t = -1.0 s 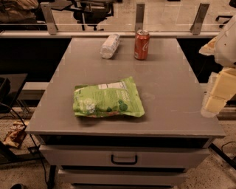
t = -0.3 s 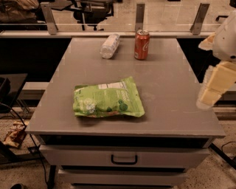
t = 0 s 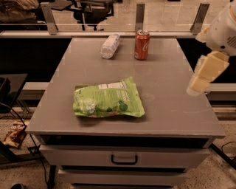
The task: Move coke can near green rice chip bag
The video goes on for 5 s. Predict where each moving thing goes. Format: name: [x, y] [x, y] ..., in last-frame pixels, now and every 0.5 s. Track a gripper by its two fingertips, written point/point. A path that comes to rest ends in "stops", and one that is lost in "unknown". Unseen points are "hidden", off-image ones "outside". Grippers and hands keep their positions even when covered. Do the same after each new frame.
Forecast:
red coke can: [142, 45] [142, 45] [142, 45] [142, 45] [142, 45] [142, 45] [142, 45] [142, 45] [142, 44] [140, 42] [135, 45]
robot gripper: [191, 92]/[197, 38] [177, 74]/[187, 30] [164, 61]/[176, 29] [155, 56]/[168, 29] [146, 51]/[159, 30] [139, 48]/[152, 29] [134, 46]/[147, 28] [133, 45]/[143, 30] [135, 42]/[139, 35] [133, 41]/[137, 33] [127, 45]/[131, 36]

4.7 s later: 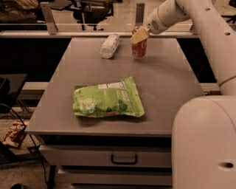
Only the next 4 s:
red coke can: [139, 42] [132, 47] [126, 53] [120, 60] [114, 65] [112, 67] [112, 69] stops
robot gripper: [132, 41]/[136, 33] [125, 47]/[129, 37] [119, 54]/[122, 43] [113, 61]/[117, 49] [107, 66]/[110, 54] [105, 69]/[108, 56] [105, 71]/[108, 58] [105, 73]/[109, 57] [107, 80]/[110, 51]

